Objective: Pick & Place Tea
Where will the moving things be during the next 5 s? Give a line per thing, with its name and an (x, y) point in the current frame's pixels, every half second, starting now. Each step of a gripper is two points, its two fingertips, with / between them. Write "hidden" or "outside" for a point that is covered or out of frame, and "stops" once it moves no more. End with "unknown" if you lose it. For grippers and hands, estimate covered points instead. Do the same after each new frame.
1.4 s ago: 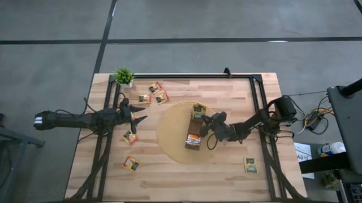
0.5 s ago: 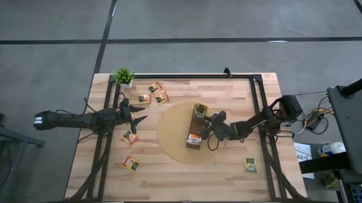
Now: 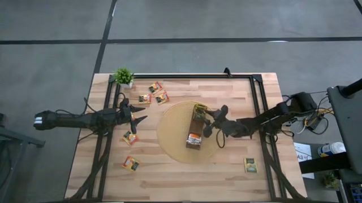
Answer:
green tea packet: (200, 112) hidden hidden hidden hidden hidden (195, 119) stops
brown wooden tea box: (197, 127) (197, 127) (196, 127) (196, 127) (195, 126) (194, 128) (194, 133) stops
round woven placemat: (189, 133) (189, 133) (189, 133) (189, 133) (187, 131) (187, 134) (187, 139) stops
robot's right gripper: (200, 116)/(204, 111) (197, 119)/(198, 119) (200, 111)/(200, 111) (195, 113)/(195, 113) (197, 116)/(197, 116) (195, 121)/(195, 121) (195, 122)/(195, 122) (214, 134)/(214, 134) (228, 157)/(228, 157) (248, 177)/(248, 177) (250, 183)/(253, 175)

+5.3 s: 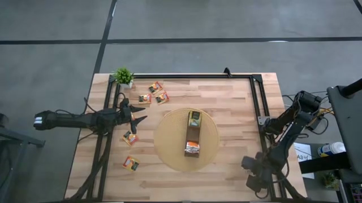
green tea packet: hidden hidden hidden hidden (212, 123) (200, 119) (196, 115) (196, 114) hidden hidden hidden
brown wooden tea box: (193, 134) (193, 134) (193, 134) (193, 134) (193, 134) (193, 134) (194, 130) (194, 129) (194, 128) (192, 127) (192, 131)
robot's right gripper: (251, 182)/(254, 174) (251, 174)/(254, 167) (248, 162)/(249, 162) (225, 145)/(225, 145) (210, 129)/(210, 129) (201, 121)/(201, 121) (195, 120)/(195, 119) (194, 120)/(197, 116) (194, 119)/(197, 115) (194, 117)/(196, 114) (193, 123)/(194, 121)

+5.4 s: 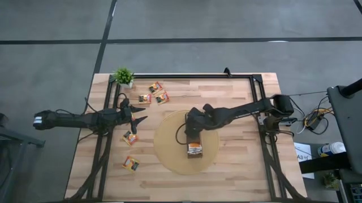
robot's right gripper: (192, 121)/(194, 119) (191, 124)/(192, 123) (193, 121)/(194, 120) (196, 119)/(196, 119) (200, 125)/(200, 125) (199, 119)/(199, 119) (189, 124)/(189, 124) (203, 127)/(203, 127) (208, 127)/(208, 127) (213, 137)/(213, 137) (227, 132)/(227, 132)

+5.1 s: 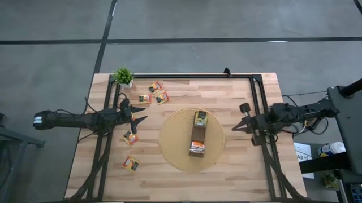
robot's left gripper: (145, 109)/(147, 116) (145, 109)/(148, 116) (145, 109)/(148, 116) (145, 109)/(148, 116) (145, 109)/(148, 115) (145, 105)/(147, 111) (141, 101)/(140, 106) (144, 125)/(139, 131) (136, 142)/(128, 149) (147, 152)/(141, 160) (152, 155)/(154, 162)
robot's right gripper: (231, 130)/(231, 130) (240, 128)/(240, 128) (240, 133)/(240, 133) (233, 135)/(233, 135) (230, 129)/(230, 129) stops

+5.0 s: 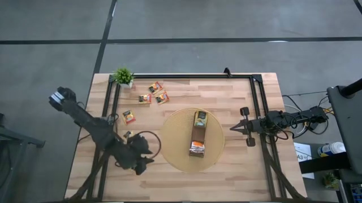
robot's left gripper: (152, 155)/(154, 162) (133, 165)/(138, 170) (130, 165)/(136, 169) (129, 167)/(133, 171) (131, 169)/(131, 169) (143, 168)/(143, 168) (148, 171)/(148, 171) (156, 176)/(156, 181) (152, 167)/(152, 178) (148, 162)/(150, 173) (147, 162)/(149, 169)

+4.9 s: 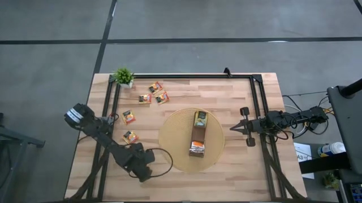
yellow and red tea packet: hidden hidden hidden (180, 147) (186, 138) (194, 132) hidden hidden hidden hidden hidden
robot's left gripper: (146, 162)/(149, 170) (151, 163)/(151, 163) (170, 156)/(170, 156) (183, 137)/(183, 137) (189, 129)/(189, 129) (201, 126)/(201, 126) (205, 125)/(205, 125) (203, 128)/(203, 128) (203, 127)/(203, 127) (205, 127)/(205, 127) (205, 120)/(205, 121)

